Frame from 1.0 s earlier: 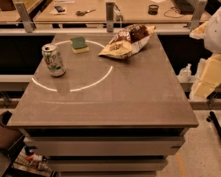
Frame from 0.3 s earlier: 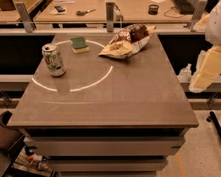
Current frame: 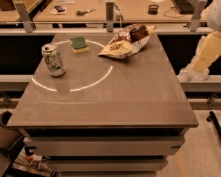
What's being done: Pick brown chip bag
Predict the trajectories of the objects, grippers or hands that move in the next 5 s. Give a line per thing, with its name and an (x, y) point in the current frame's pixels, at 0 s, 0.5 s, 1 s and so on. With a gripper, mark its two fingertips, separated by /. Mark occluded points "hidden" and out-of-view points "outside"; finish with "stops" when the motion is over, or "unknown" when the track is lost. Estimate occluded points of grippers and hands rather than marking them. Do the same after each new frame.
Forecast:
robot gripper: (193, 75)/(202, 15) (184, 57)/(197, 4) (175, 46)/(186, 1) (169, 43)/(179, 2) (159, 44)/(167, 3) (147, 46)/(155, 5) (136, 49)/(142, 7) (129, 53)/(135, 12) (123, 57)/(129, 18) (121, 58)/(126, 22) (119, 57)/(124, 26)

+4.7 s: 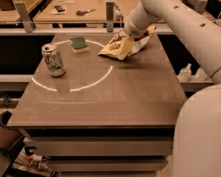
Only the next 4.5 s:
brown chip bag: (127, 41) (125, 41) (123, 41) (122, 41) (122, 40) (122, 40) (121, 38) (121, 33) (121, 25) (122, 17)
robot gripper: (120, 58)/(126, 24) (118, 57)/(123, 27) (116, 55)/(119, 31) (115, 52)/(117, 35) (116, 49)/(116, 39) (116, 49)/(116, 40) (117, 43)/(117, 35) (118, 33)/(118, 26) (119, 23)/(119, 16) (120, 13)/(120, 7)

